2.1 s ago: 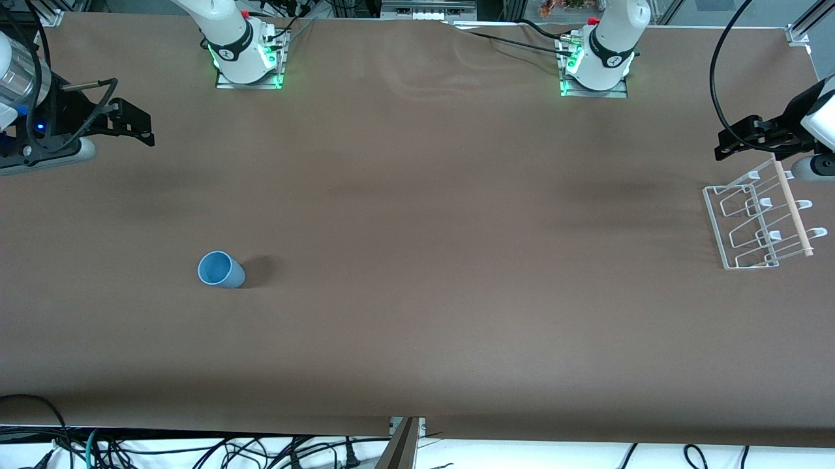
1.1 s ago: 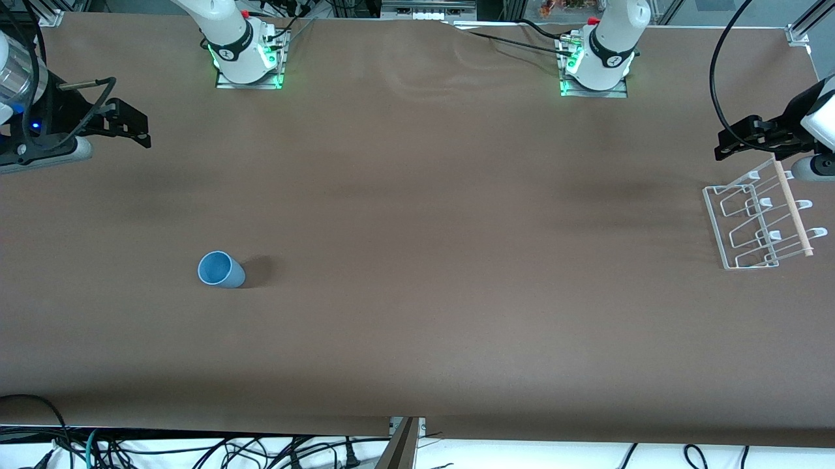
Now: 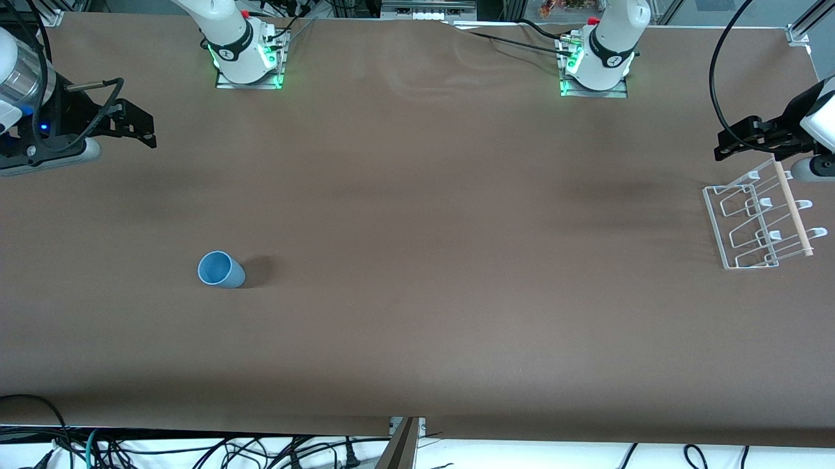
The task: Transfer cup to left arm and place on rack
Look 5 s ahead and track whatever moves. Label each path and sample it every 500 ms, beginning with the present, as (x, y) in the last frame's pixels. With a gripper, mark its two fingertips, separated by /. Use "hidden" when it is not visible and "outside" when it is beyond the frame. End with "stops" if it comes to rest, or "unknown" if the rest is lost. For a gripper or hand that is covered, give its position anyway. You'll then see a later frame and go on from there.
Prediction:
blue plastic cup: (221, 270) (221, 270) (221, 270) (221, 270) (221, 270) (221, 270) (250, 262) (312, 244) (374, 226) (467, 215) (525, 191)
robot's left gripper: (718, 155)/(773, 155) (718, 155)/(772, 155) (717, 155)/(772, 155) (717, 156)/(772, 155) (717, 156)/(772, 155) (717, 156)/(772, 155) (718, 156)/(772, 155) (717, 157)/(772, 156) (694, 165)/(744, 167) (629, 166)/(669, 188) (587, 166)/(607, 212)
robot's right gripper: (98, 154)/(152, 144) (102, 154)/(155, 144) (124, 209)/(172, 199) (161, 262)/(202, 252) (168, 270)/(206, 262) (189, 274)/(215, 268) (212, 273)/(213, 273) (247, 260)/(249, 260) (352, 222)/(353, 223) (460, 206)/(461, 207) (524, 179)/(525, 180)

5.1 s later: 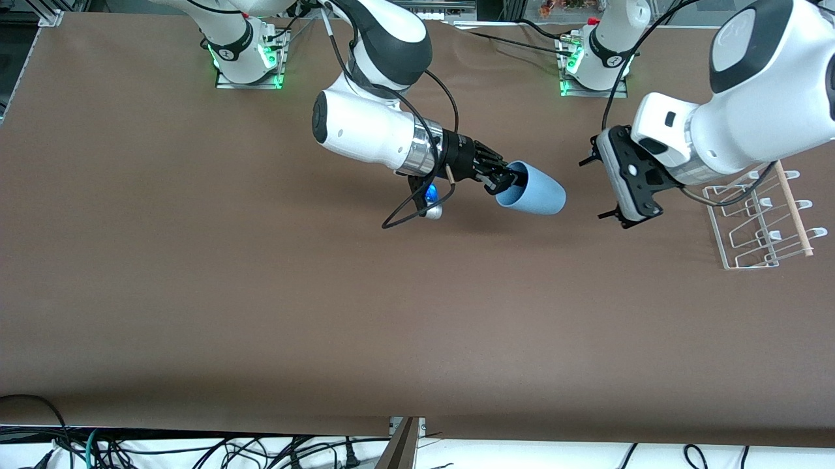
blue plastic cup: (531, 189) (528, 191) (527, 193) (527, 194) (526, 195) (526, 195) (528, 198) (586, 211) (684, 219) (771, 219) (799, 209)
robot's left gripper: (585, 166)/(603, 213) (573, 181)/(576, 229) (548, 179)/(545, 224) (545, 181)/(541, 226) (539, 195)/(536, 226) (539, 195)/(536, 226) (539, 197)/(537, 228) (584, 204)/(583, 235) (709, 210)/(712, 241) (820, 199)/(822, 231) outside
robot's right gripper: (525, 178)/(526, 180) (523, 181)/(524, 183) (523, 182)/(524, 183) (522, 183)/(523, 184) (521, 185)/(522, 187) (520, 185)/(522, 188) (500, 183)/(513, 208) (413, 190)/(429, 225) (313, 161)/(341, 181) (192, 148)/(232, 150) (131, 156)/(181, 153)

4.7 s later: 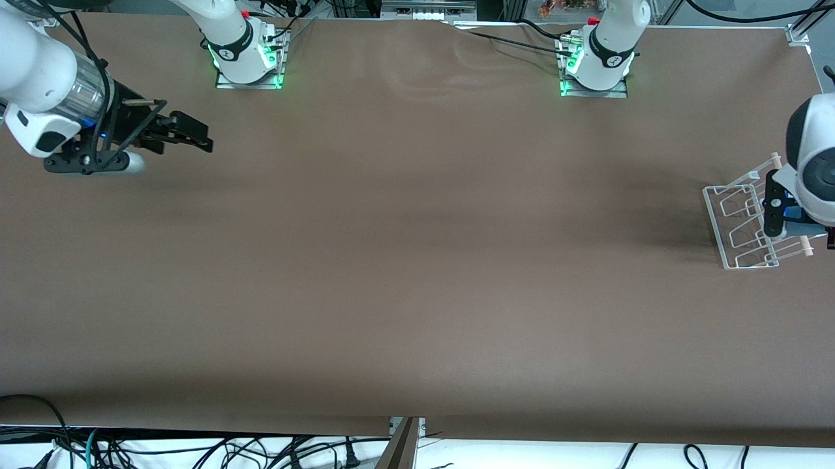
blue plastic cup: (799, 218) (800, 204) (801, 190) (802, 176) (793, 175) (787, 175) (783, 177) (761, 179) (737, 188) stops
robot's left gripper: outside outside outside/(831, 214) outside/(823, 199) (829, 170)/(812, 195) (825, 170)/(808, 195) (822, 173)/(806, 197) (820, 169)/(801, 200) (822, 165)/(807, 201) outside (790, 146)/outside
robot's right gripper: (164, 149)/(209, 148) (115, 160)/(166, 156) (103, 164)/(155, 158) (101, 166)/(153, 161) (98, 169)/(151, 165) stops

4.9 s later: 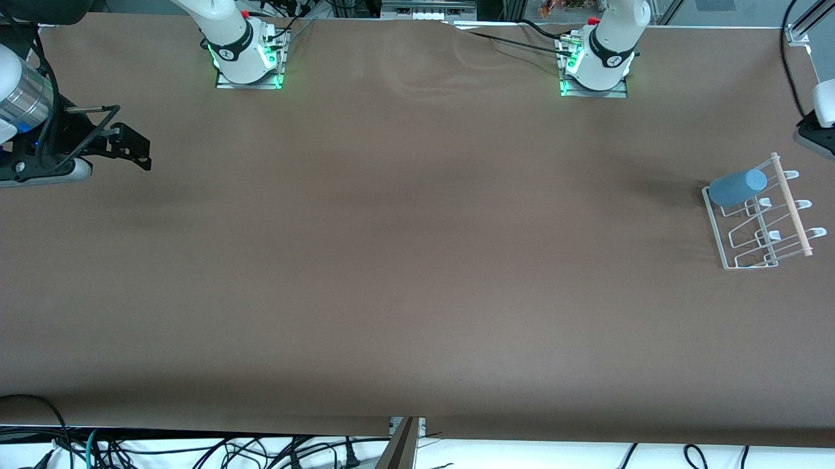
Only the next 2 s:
robot's left gripper: (809, 145)/outside (742, 161)/(795, 169) (723, 155)/(776, 156) (713, 149)/(766, 148) (711, 145)/(762, 142)

